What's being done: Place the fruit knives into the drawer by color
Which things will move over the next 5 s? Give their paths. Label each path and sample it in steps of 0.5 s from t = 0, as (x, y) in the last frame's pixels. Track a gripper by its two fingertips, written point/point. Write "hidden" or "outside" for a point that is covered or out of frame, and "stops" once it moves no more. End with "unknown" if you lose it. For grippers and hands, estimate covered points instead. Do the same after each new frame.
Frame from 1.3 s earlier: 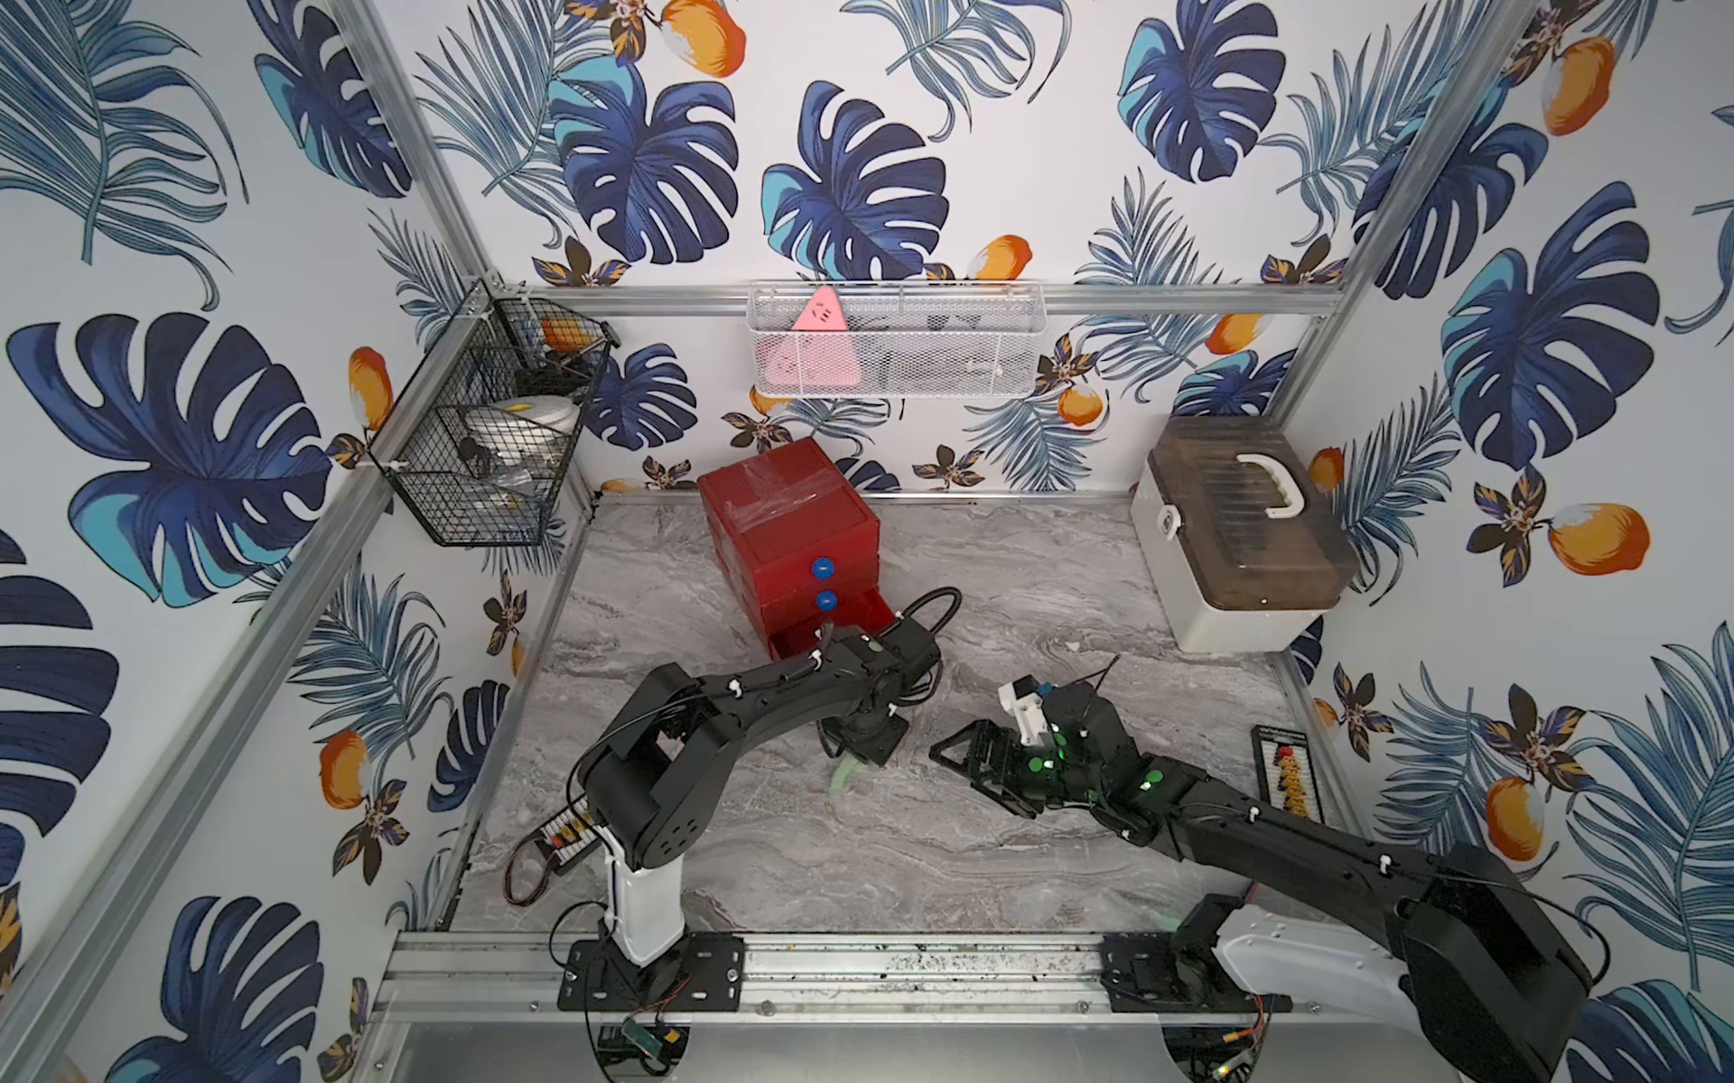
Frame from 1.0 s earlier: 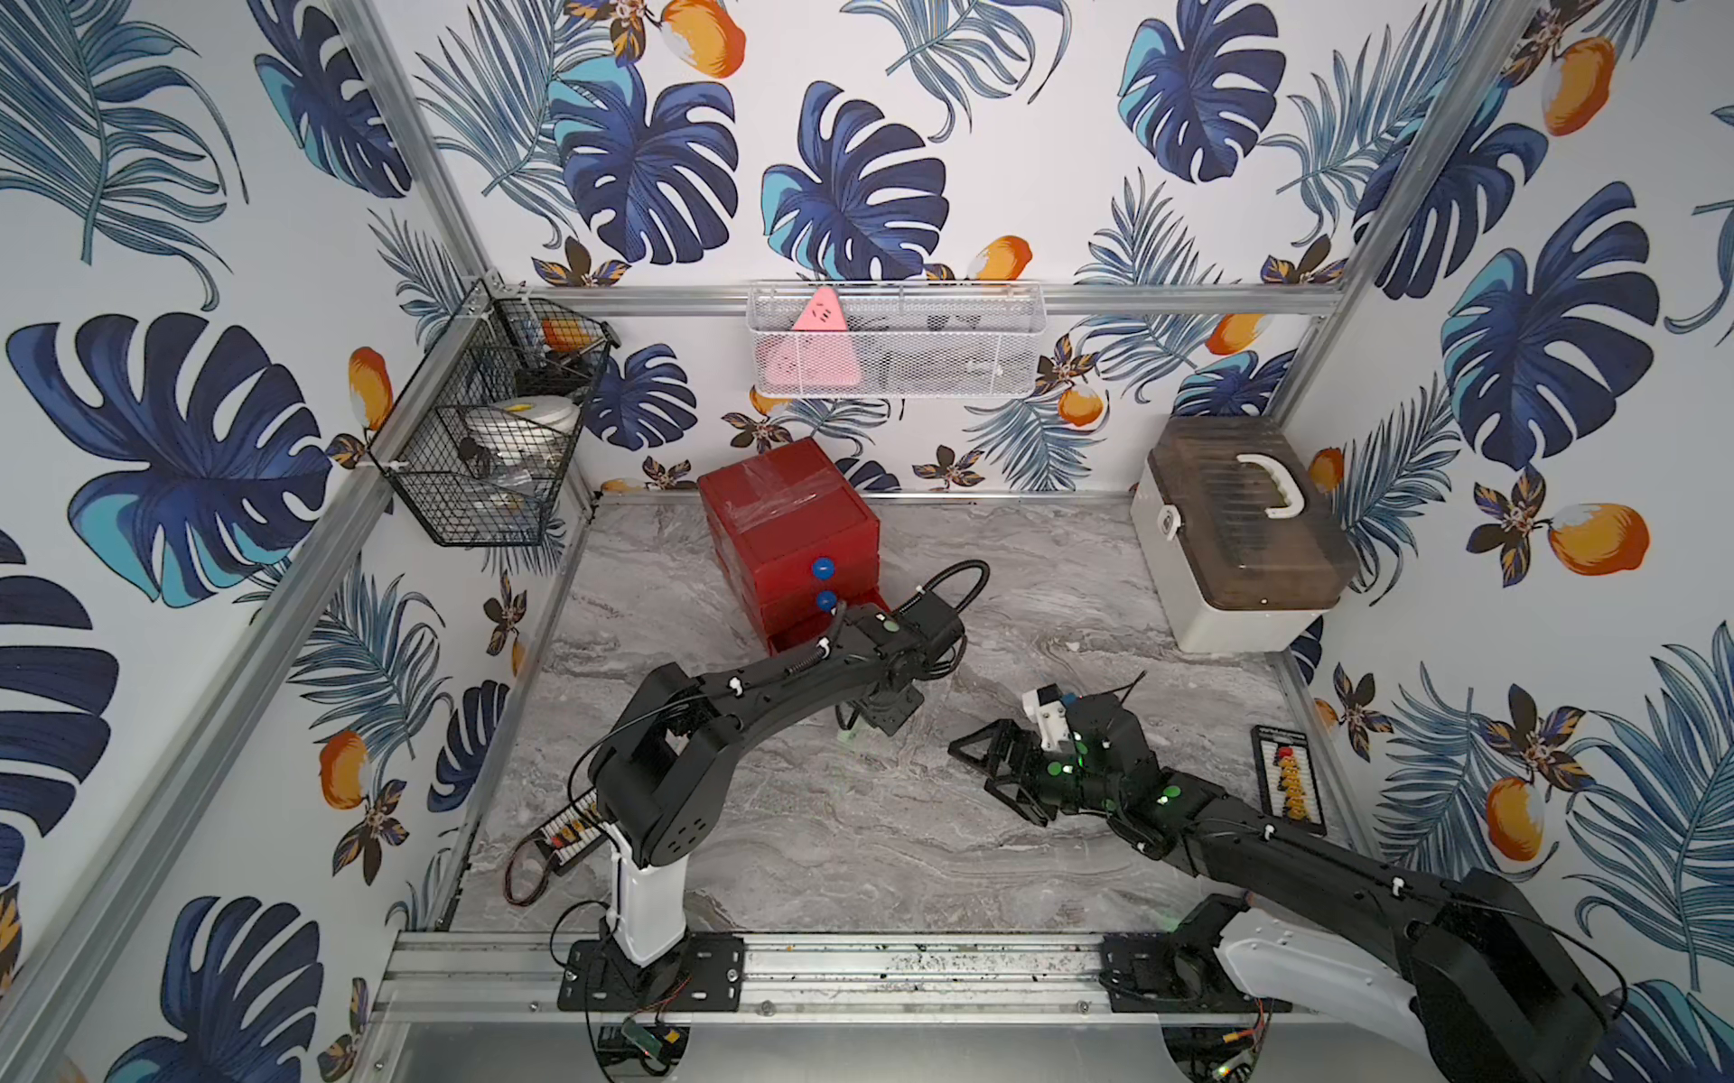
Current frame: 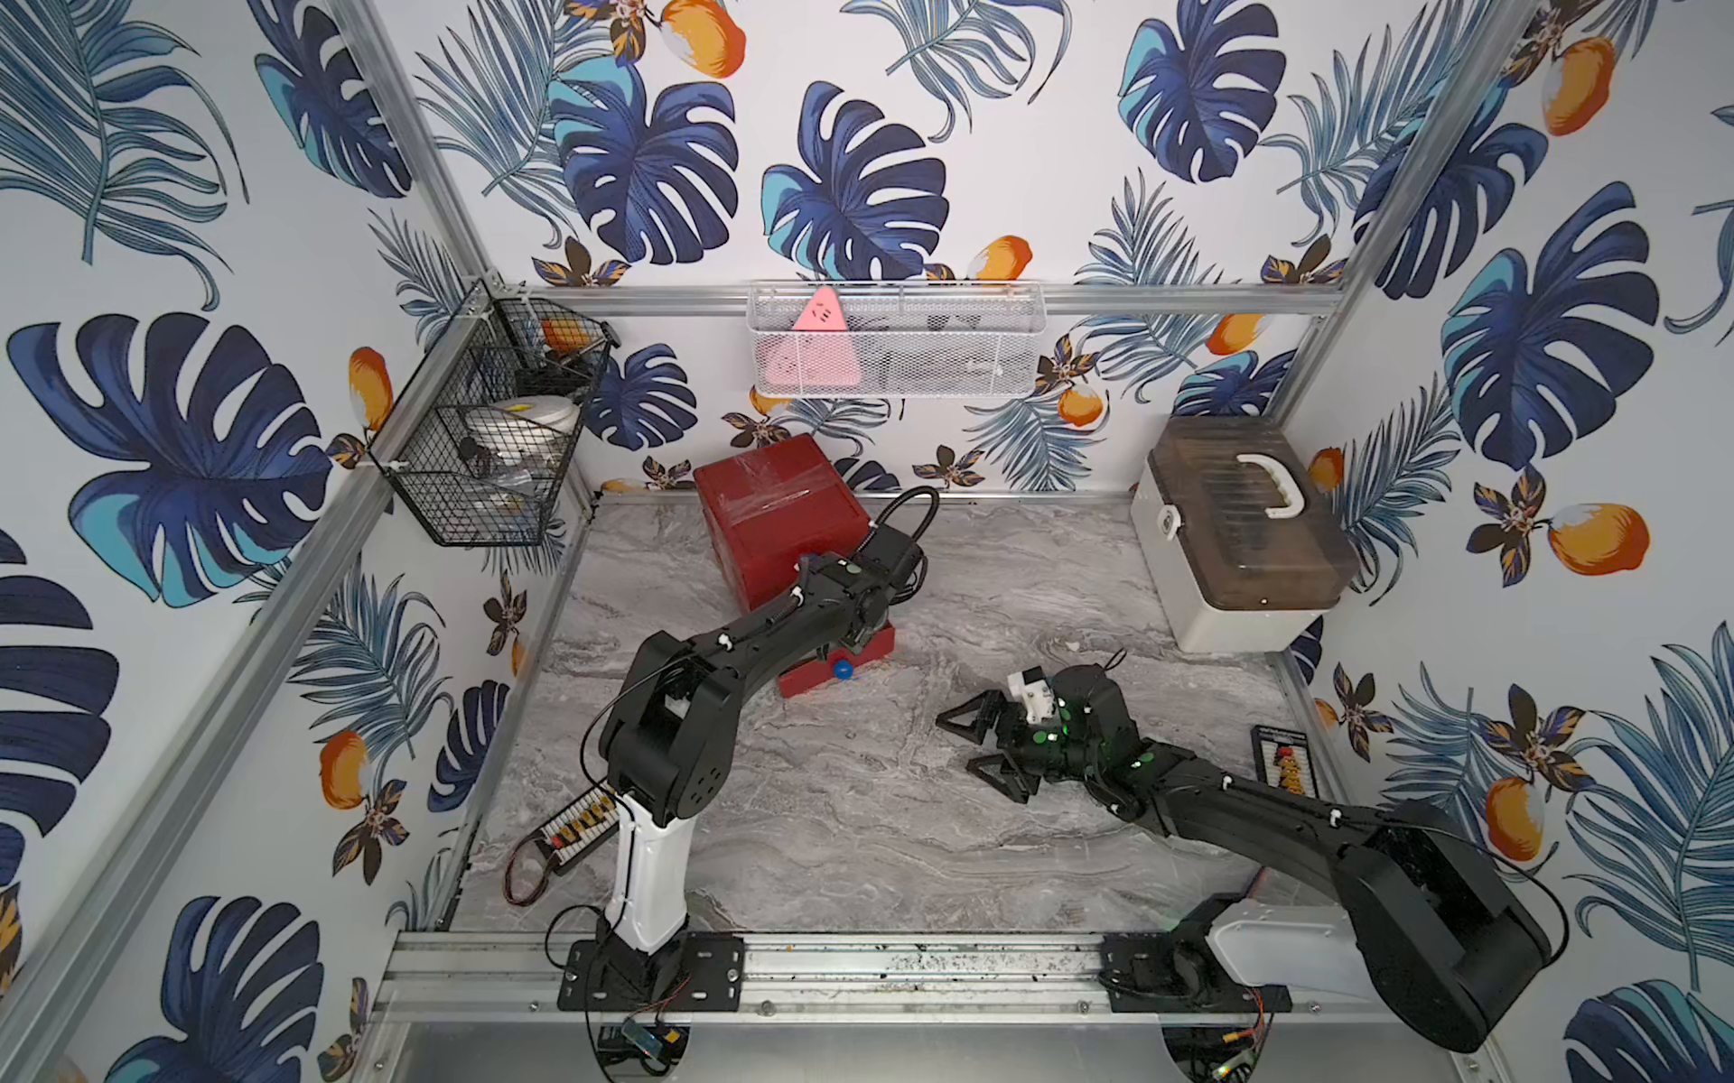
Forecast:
red drawer with blue knob: (826, 644) (818, 644) (816, 640) (816, 634) (796, 603) stops
robot's left gripper: (821, 605)/(836, 619) (819, 572)/(861, 603) (808, 482)/(812, 483) (779, 492)/(781, 492) (779, 492)/(781, 492) (762, 529)/(791, 531) (675, 659)/(749, 665) (684, 674)/(750, 673) (679, 657)/(744, 655) (687, 651)/(752, 652) (690, 648)/(754, 650)
robot's right gripper: (939, 720)/(967, 765) (929, 710)/(949, 743) (899, 682)/(900, 684) (862, 638)/(862, 639) (811, 602)/(812, 603) (816, 563)/(824, 590) (1051, 581)/(1103, 612) (1090, 677)/(1156, 689) (1081, 645)/(1144, 649) stops

